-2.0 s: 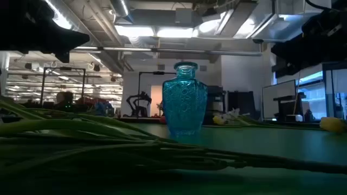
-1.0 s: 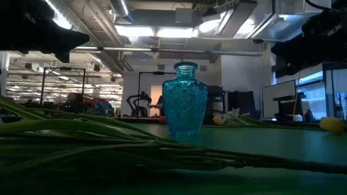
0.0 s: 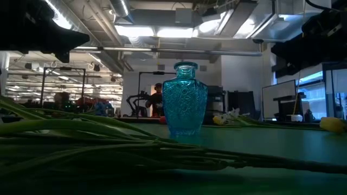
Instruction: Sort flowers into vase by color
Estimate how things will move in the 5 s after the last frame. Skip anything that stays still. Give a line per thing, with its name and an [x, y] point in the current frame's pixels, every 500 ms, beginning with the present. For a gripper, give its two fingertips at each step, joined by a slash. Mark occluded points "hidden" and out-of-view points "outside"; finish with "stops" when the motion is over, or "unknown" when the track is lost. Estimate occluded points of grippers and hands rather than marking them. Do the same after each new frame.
small white flower sprig: [247, 120] [247, 120] [247, 120] [247, 120] [247, 120] [247, 120] [247, 109] [242, 83] [192, 23] [177, 24] [179, 34]
robot's right gripper: [266, 55]/[265, 57] [266, 46]/[264, 48] [246, 53]/[246, 55] [245, 68]/[247, 68] [241, 107]/[250, 106] [244, 115]/[253, 111] [246, 125]/[251, 123] [229, 76]/[229, 76] outside outside [166, 1]/[168, 4]

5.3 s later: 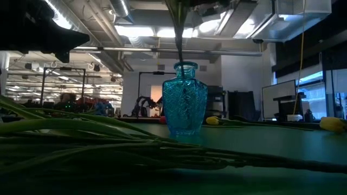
small white flower sprig: [180, 41] [183, 48] stops
yellow tulip: [335, 125] [335, 125] [335, 125] [334, 125] [321, 125] [300, 125] [297, 128] [279, 108] [232, 61] [187, 22] [187, 30]
robot's right gripper: [178, 9]/[182, 14] [230, 29]/[235, 35] [307, 84]/[316, 79] outside [328, 135]/[332, 133] [274, 107]/[275, 106] [267, 126]/[277, 124] [264, 133]/[267, 132] [223, 13]/[224, 13] outside outside

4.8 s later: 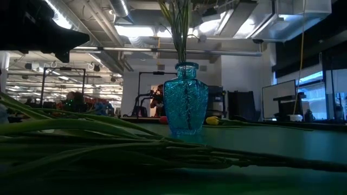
yellow tulip: [186, 27] [189, 34] [192, 37] [194, 41] [187, 48] stops
yellow tulip: [249, 123] [249, 123] [249, 123] [249, 123] [249, 123] [250, 123] [251, 123] [258, 124] [261, 108] [261, 79] [255, 54]
robot's right gripper: outside outside outside [250, 57]/[253, 54] [244, 91]/[248, 93] [228, 117]/[234, 114] [235, 126]/[235, 126] [258, 128]/[258, 128] [226, 120]/[230, 118] [228, 126]/[228, 126] outside

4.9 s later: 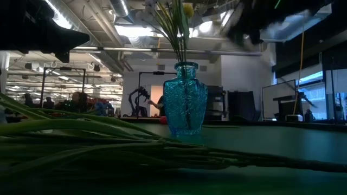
yellow tulip: [260, 57] [234, 42] [207, 27] [200, 28] [197, 31] [199, 32] [201, 32] stops
large leafy white flower bunch: [125, 147] [125, 147] [125, 147] [125, 147] [125, 147] [125, 147] [125, 147] [125, 147] [125, 147] [125, 147] [147, 143]
robot's right gripper: [219, 33]/[219, 33] outside outside outside [189, 1]/[191, 4] [196, 0]/[198, 6] outside outside outside outside/[275, 161] [302, 169]/[300, 168]

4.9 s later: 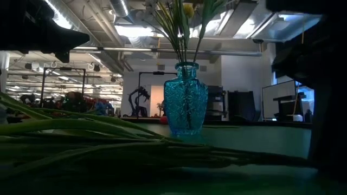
large leafy white flower bunch: [125, 147] [236, 125] [249, 135] [239, 107] [233, 89] hidden hidden [189, 19] [187, 24] [183, 34] [182, 40]
robot's right gripper: [298, 187]/[292, 182] outside/[345, 103] [320, 130]/[285, 112] [261, 154]/[251, 144] outside outside outside outside outside [175, 11]/[176, 13] [207, 9]/[202, 15]

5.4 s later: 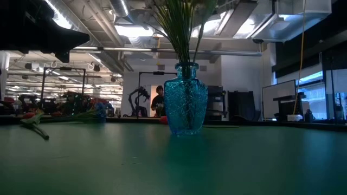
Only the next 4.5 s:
red tulip: [195, 123] [195, 123] [195, 123] [195, 123] [220, 125] [250, 127] [268, 129] [268, 129] [268, 129] [263, 115]
robot's right gripper: [291, 7]/[267, 16] [296, 113]/[291, 108] [228, 117]/[233, 116] [224, 128]/[228, 126] [235, 137]/[236, 137] outside [291, 104]/[291, 105] [234, 124]/[237, 121] [236, 136]/[239, 134] [229, 110]/[230, 109]

